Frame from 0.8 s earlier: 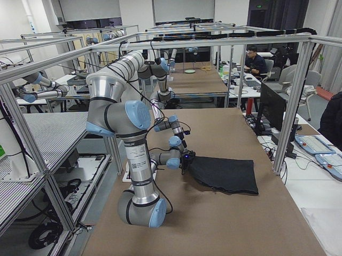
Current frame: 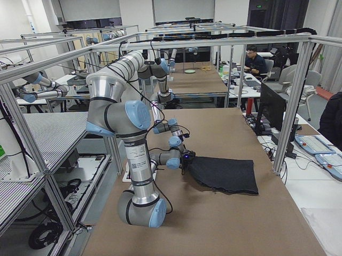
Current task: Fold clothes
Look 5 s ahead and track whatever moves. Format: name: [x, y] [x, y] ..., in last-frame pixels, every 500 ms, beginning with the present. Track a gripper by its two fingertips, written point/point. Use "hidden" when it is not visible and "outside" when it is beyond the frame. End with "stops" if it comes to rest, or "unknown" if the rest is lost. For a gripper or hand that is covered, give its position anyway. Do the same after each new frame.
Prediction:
black garment: [224, 175] [221, 175] [219, 175] [216, 176] [214, 177] stops
left gripper: [182, 174]/[184, 174] [180, 175]/[182, 174] [178, 175]/[180, 174] [184, 175]/[185, 174] [189, 175]/[191, 174] [195, 175]/[196, 174] [202, 176]/[204, 175] [209, 177]/[211, 176] [206, 174]/[209, 174] [203, 170]/[208, 171] [209, 174]/[213, 173]
right gripper: [185, 150]/[186, 150] [183, 149]/[185, 148] [182, 148]/[184, 147] [190, 149]/[191, 149] [197, 150]/[199, 150] [205, 151]/[207, 151] [209, 152]/[211, 152] [212, 153]/[215, 152] [218, 148]/[222, 148] [225, 141]/[230, 141] [225, 140]/[231, 140]

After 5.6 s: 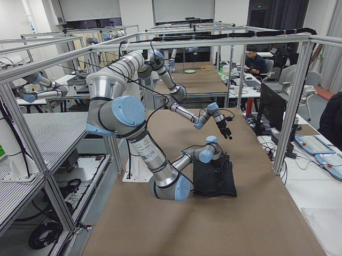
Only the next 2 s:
left gripper: [216, 179]/[219, 176] [237, 191]/[240, 189] [253, 213]/[261, 213] [269, 234]/[283, 237] [282, 251]/[300, 255]
right gripper: [226, 139]/[231, 139] [226, 139]/[232, 139] [229, 130]/[234, 131] [233, 121]/[236, 123] [235, 114]/[238, 116]

